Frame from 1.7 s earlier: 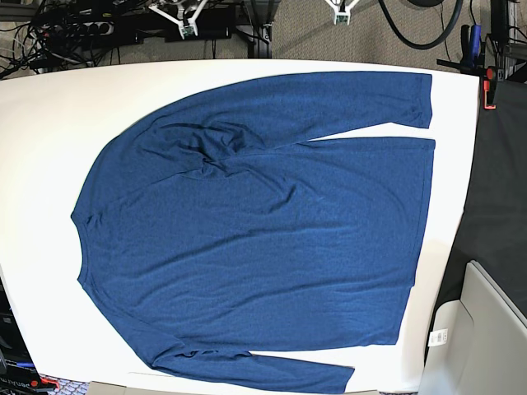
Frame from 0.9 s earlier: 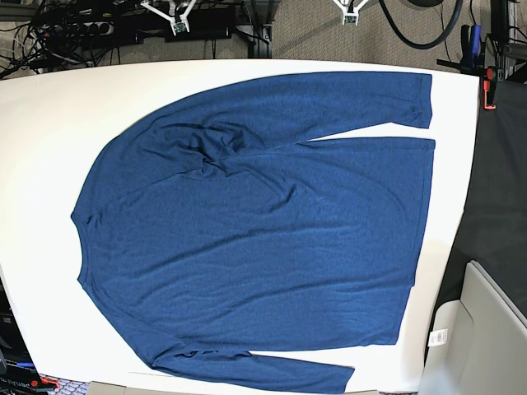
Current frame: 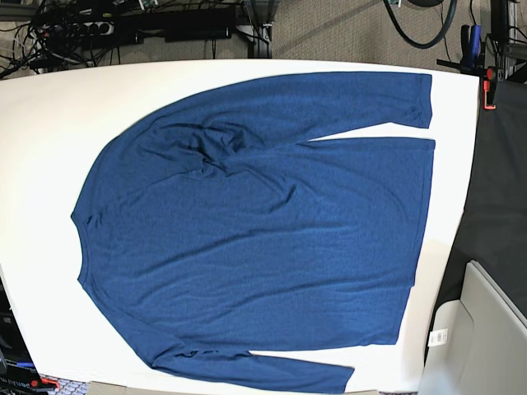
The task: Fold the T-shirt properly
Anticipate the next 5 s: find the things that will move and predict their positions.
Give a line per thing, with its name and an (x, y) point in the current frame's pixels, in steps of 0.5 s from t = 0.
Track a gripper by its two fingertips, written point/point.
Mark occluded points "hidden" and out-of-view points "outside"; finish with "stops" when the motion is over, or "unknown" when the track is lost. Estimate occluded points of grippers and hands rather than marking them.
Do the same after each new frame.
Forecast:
robot's left gripper: outside (422, 5)/(421, 5) (438, 57)/(437, 57) (430, 101)/(428, 101) (434, 106)/(414, 109) (443, 93)/(423, 99) (427, 95)/(407, 99) (408, 95)/(400, 96) (414, 101)/(412, 101) stops
robot's right gripper: outside (97, 7)/(96, 7) (85, 53)/(83, 54) (92, 103)/(90, 104) (96, 126)/(79, 129) (102, 128)/(86, 130) (103, 128)/(86, 130) (102, 129)/(86, 131) (109, 128)/(93, 129) (121, 134)/(99, 126) (130, 143)/(112, 132)

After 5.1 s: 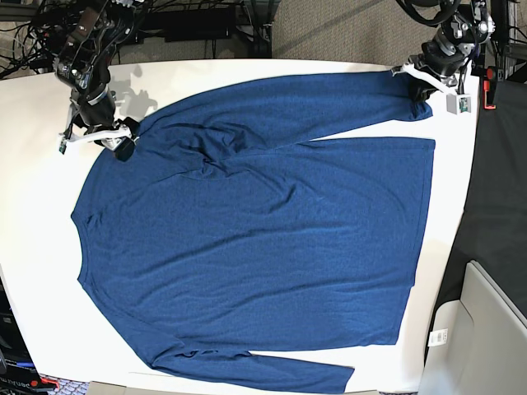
blue long-sleeved T-shirt: (258, 226) (258, 226) (243, 216) (233, 216) (231, 227) (231, 227) (231, 226) (231, 226) (231, 226) (232, 222) (246, 204)
robot's left gripper: (414, 97)/(413, 97) (414, 97)/(413, 97) (413, 80)/(412, 81) (421, 109)/(419, 109) (421, 169)/(419, 170) (414, 147)/(406, 149) (410, 109)/(394, 111) (410, 109)/(392, 112) (389, 123)/(374, 129) (398, 120)/(397, 120) (422, 89)/(421, 90)
robot's right gripper: (133, 148)/(116, 136) (140, 154)/(133, 149) (118, 110)/(117, 110) (105, 120)/(104, 120) (100, 157)/(99, 157) (95, 153)/(94, 153) (95, 151)/(94, 151) (96, 151)/(95, 150) (96, 150)/(95, 149) (98, 141)/(97, 140) (111, 104)/(110, 104)

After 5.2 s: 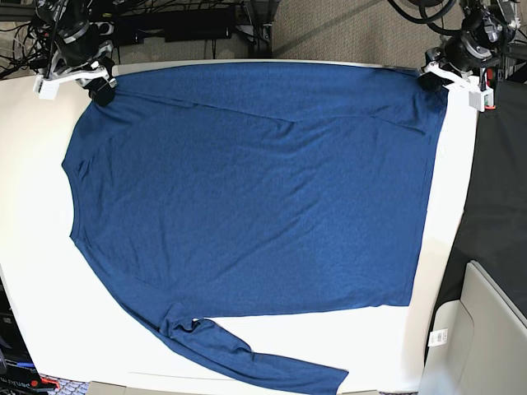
blue long-sleeved T-shirt: (251, 197) (246, 227) (247, 243) (249, 245) (249, 245) (249, 245) (249, 245) (249, 245) (249, 245) (249, 219) (245, 185)
robot's left gripper: (425, 85)/(424, 85) (428, 140)/(427, 140) (413, 180)/(412, 180) (403, 187)/(403, 187) (426, 168)/(418, 175) (418, 136)/(411, 144) (401, 159)/(394, 168) (394, 159)/(394, 159) (393, 156)/(393, 157) (415, 135)/(414, 136) (414, 100)/(414, 100)
robot's right gripper: (112, 99)/(112, 99) (99, 174)/(98, 173) (103, 200)/(103, 200) (112, 222)/(111, 221) (111, 211)/(101, 204) (99, 170)/(90, 162) (100, 170)/(90, 163) (85, 161)/(77, 151) (90, 175)/(89, 173) (80, 144)/(79, 143) (72, 102)/(71, 101)

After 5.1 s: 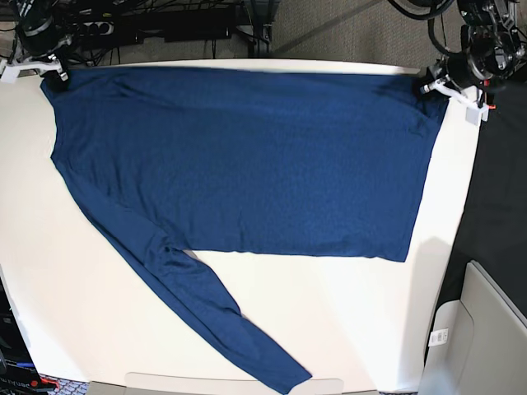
robot's left gripper: (419, 92)/(418, 93) (418, 92)/(418, 92) (413, 92)/(412, 92) (412, 92)/(412, 92) (412, 92)/(412, 92) (412, 92)/(412, 92) (413, 92)/(412, 92) (413, 92)/(412, 92) (416, 93)/(411, 96) (459, 108)/(451, 114) (424, 202)/(416, 207)
robot's right gripper: (67, 87)/(66, 86) (64, 90)/(58, 81) (77, 62)/(70, 56) (137, 78)/(128, 75) (142, 82)/(132, 79) (141, 91)/(139, 91) (136, 113)/(135, 112) (117, 144)/(115, 144) (122, 140)/(113, 138) (120, 142)/(111, 140) (80, 182)/(70, 180)

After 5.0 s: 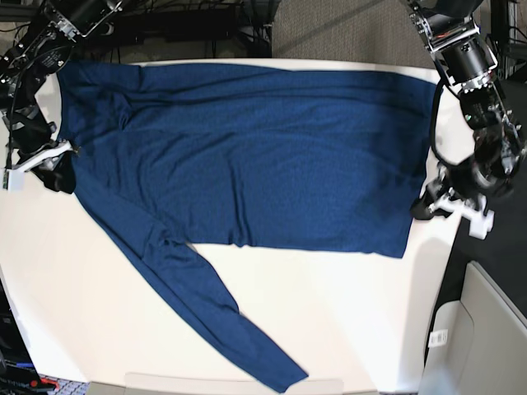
robot's left gripper: (422, 206)/(414, 212) (402, 242)/(393, 248) (412, 252)/(402, 258) (391, 247)/(381, 252) (403, 245)/(393, 250) (414, 248)/(404, 253) (418, 248)/(408, 253) (420, 238)/(410, 243) (405, 237)/(396, 242) (395, 237)/(394, 238) (385, 245)/(384, 245)
robot's right gripper: (77, 184)/(66, 183) (71, 220)/(62, 217) (82, 236)/(74, 233) (83, 236)/(75, 232) (83, 236)/(75, 232) (84, 236)/(75, 233) (82, 244)/(74, 240) (82, 243)/(74, 240) (82, 243)/(74, 240) (83, 244)/(74, 240) (98, 262)/(87, 258)

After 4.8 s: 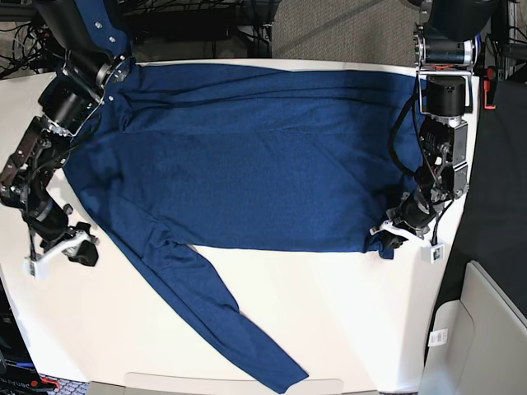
blue long-sleeved T-shirt: (243, 170) (243, 170) (243, 170) (243, 169) (244, 169) (241, 160) (234, 148) stops
robot's left gripper: (388, 243)/(387, 244) (385, 241)/(384, 241) (394, 243)/(393, 243) (394, 243)/(393, 243) (394, 241)/(393, 241) (398, 228)/(397, 228) (430, 203)/(429, 203) (429, 183)/(428, 183) stops
robot's right gripper: (97, 257)/(87, 254) (107, 244)/(96, 241) (123, 234)/(112, 232) (127, 228)/(116, 227) (130, 213)/(128, 213) (107, 190)/(105, 190) (80, 167)/(78, 167) (71, 167)/(66, 168) (123, 205)/(107, 207) (139, 207)/(123, 209) (144, 202)/(143, 202)

